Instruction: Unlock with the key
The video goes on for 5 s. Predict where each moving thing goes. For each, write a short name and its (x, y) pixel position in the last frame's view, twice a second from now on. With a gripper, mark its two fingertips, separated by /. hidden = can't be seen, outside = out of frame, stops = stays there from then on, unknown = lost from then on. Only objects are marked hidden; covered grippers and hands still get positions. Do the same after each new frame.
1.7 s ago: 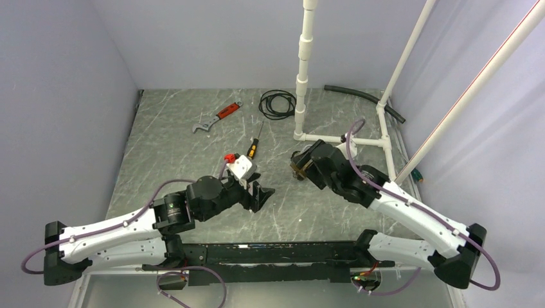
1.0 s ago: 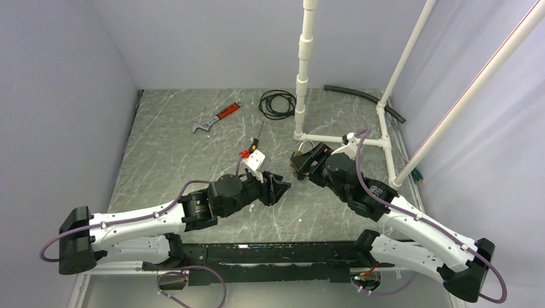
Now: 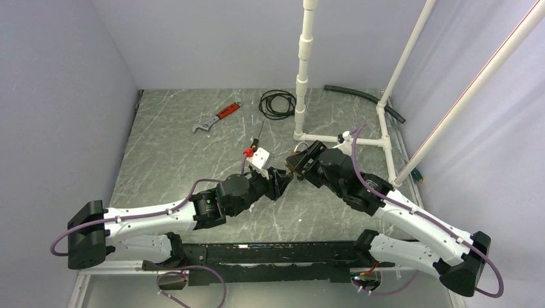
brass padlock: (296, 157) (294, 159) (294, 160) (293, 163) (294, 167) (295, 170) stops
robot's left gripper: (286, 172)/(293, 176) (287, 174)/(293, 177) (287, 173)/(290, 175) (286, 174)/(286, 174) (288, 180)/(288, 180) (288, 180)/(288, 180) (290, 180)/(290, 180) (289, 178)/(299, 188) (280, 177)/(299, 196) (272, 181)/(294, 190) (277, 173)/(294, 177)
robot's right gripper: (289, 158)/(302, 169) (288, 159)/(300, 169) (286, 159)/(298, 171) (286, 161)/(297, 174) (287, 165)/(299, 180) (287, 167)/(299, 181) (288, 165)/(300, 179) (288, 168)/(299, 183) (287, 168)/(298, 182) (291, 166)/(301, 180) (289, 164)/(299, 178)

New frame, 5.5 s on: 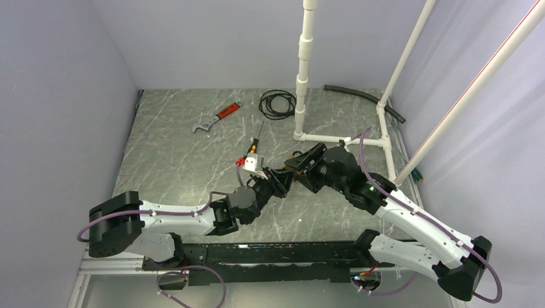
brass padlock: (296, 169) (292, 174) (280, 189) (285, 201) (279, 195) (279, 186) (271, 190) (255, 190) (249, 181) (242, 176) (240, 178)
robot's left gripper: (291, 168)/(294, 169) (288, 170)/(290, 170) (281, 190)/(283, 190) (280, 201)/(282, 201) (277, 196)/(279, 196) (277, 185)/(278, 186) (266, 188)/(268, 189) (251, 186)/(253, 187) (246, 179)/(248, 179) (234, 175)/(236, 174) (220, 184)/(238, 175)
robot's right gripper: (287, 162)/(296, 176) (290, 158)/(303, 175) (326, 154)/(342, 168) (328, 156)/(345, 170) (321, 162)/(331, 166) (287, 178)/(292, 178) (280, 190)/(284, 189) (289, 199)/(295, 198) (293, 197)/(301, 196) stops

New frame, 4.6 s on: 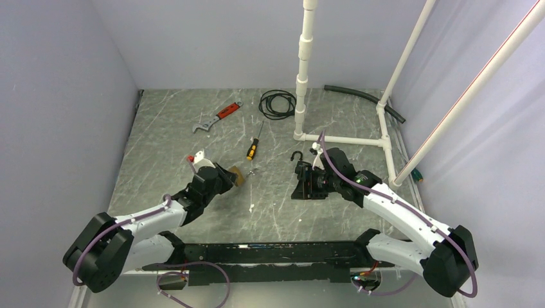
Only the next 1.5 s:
robot's left gripper: (233, 176)/(235, 175) (217, 183)/(235, 174) (201, 166)/(221, 158) (170, 170)/(196, 167)
robot's right gripper: (292, 196)/(301, 196) (292, 195)/(302, 195) (295, 184)/(313, 181) (307, 177)/(325, 174)

